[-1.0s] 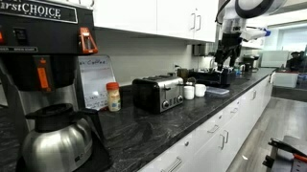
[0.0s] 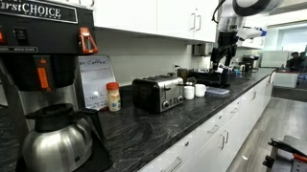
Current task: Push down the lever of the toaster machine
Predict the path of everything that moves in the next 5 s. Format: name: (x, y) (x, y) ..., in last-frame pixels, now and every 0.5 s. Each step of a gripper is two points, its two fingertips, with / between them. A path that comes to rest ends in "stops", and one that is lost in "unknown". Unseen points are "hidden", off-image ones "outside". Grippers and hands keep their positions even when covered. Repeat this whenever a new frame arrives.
toaster lever: (167, 88) (167, 88) (167, 88) (167, 88) (167, 88) (167, 88) (167, 89) (167, 92) (167, 96) (167, 98) (167, 98)
gripper: (225, 65)/(215, 69) (206, 66)/(196, 68) (191, 74)/(181, 75) (181, 78)/(172, 79) (174, 83)/(168, 84) (168, 86)/(167, 86) (168, 86)/(168, 86) (170, 90)/(170, 90) (170, 93)/(170, 93) (170, 97)/(170, 97) (170, 97)/(170, 97)

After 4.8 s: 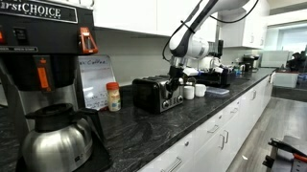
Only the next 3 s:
toaster lever: (167, 98) (167, 98) (167, 93) (167, 88) stops
gripper: (170, 97)/(170, 97) (170, 96)/(170, 96) (169, 90)/(169, 90) (170, 80)/(169, 80) (178, 75)/(176, 76) (192, 65)/(187, 67) (208, 61)/(202, 63)

